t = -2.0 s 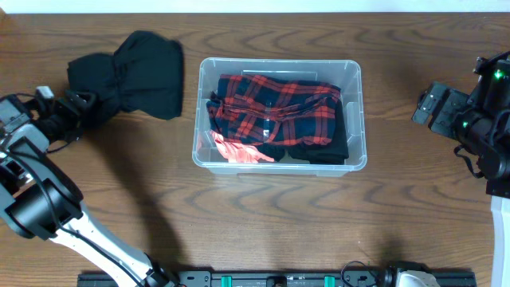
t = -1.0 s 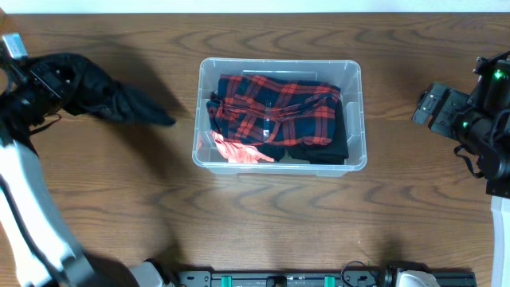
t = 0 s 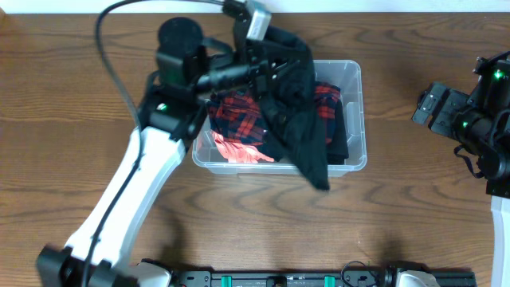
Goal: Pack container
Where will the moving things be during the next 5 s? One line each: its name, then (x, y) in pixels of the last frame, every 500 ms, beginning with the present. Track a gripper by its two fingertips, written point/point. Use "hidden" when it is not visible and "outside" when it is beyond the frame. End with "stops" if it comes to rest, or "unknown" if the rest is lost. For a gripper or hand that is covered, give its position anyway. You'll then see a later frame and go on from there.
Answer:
black folded garment: (295, 104) (315, 89) (326, 76) (333, 66) (340, 60) (343, 57) (337, 62) (324, 89) (297, 111) (289, 116) (288, 116)
robot's left gripper: (306, 50)/(306, 50) (315, 27)/(315, 28) (323, 18)/(324, 19) outside (340, 2)/(340, 2) outside (338, 5)/(339, 6) (331, 49)/(332, 50) (261, 96)/(263, 96) (199, 118)/(218, 120) (241, 74)/(259, 82)

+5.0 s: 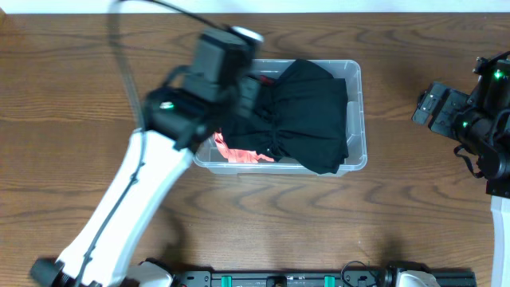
black folded garment: (288, 116) (288, 114) (283, 105) (280, 102) (280, 104) (280, 108) (280, 111) stops
clear plastic bin with clothes: (280, 116) (279, 114) (275, 107) (274, 107) (274, 107) (274, 107) (273, 111) stops
robot's left gripper: (241, 74)/(259, 82) (299, 105)/(309, 115) (283, 93)/(296, 100) (309, 125)/(319, 135) (311, 117)/(325, 130) (289, 65)/(306, 77) (276, 86)/(293, 96) (243, 98)/(261, 107) (221, 101)/(248, 111) (100, 115)/(157, 113) (73, 155)/(136, 149)

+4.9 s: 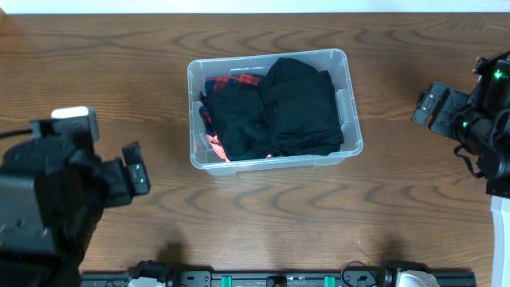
robot's left gripper: (74, 149)/(137, 143) (74, 158)/(136, 152) (90, 154)/(145, 150) (117, 188)/(164, 185) (131, 183)/(174, 181) (142, 174)/(183, 176) stops
robot's right gripper: (425, 97)/(475, 117) (425, 97)/(475, 117) (425, 97)/(475, 117) (426, 97)/(475, 117) (426, 97)/(475, 117) (426, 97)/(475, 117) (426, 97)/(475, 117) (426, 97)/(475, 117) (433, 126)/(488, 141) (392, 168)/(440, 171) (372, 174)/(414, 173)

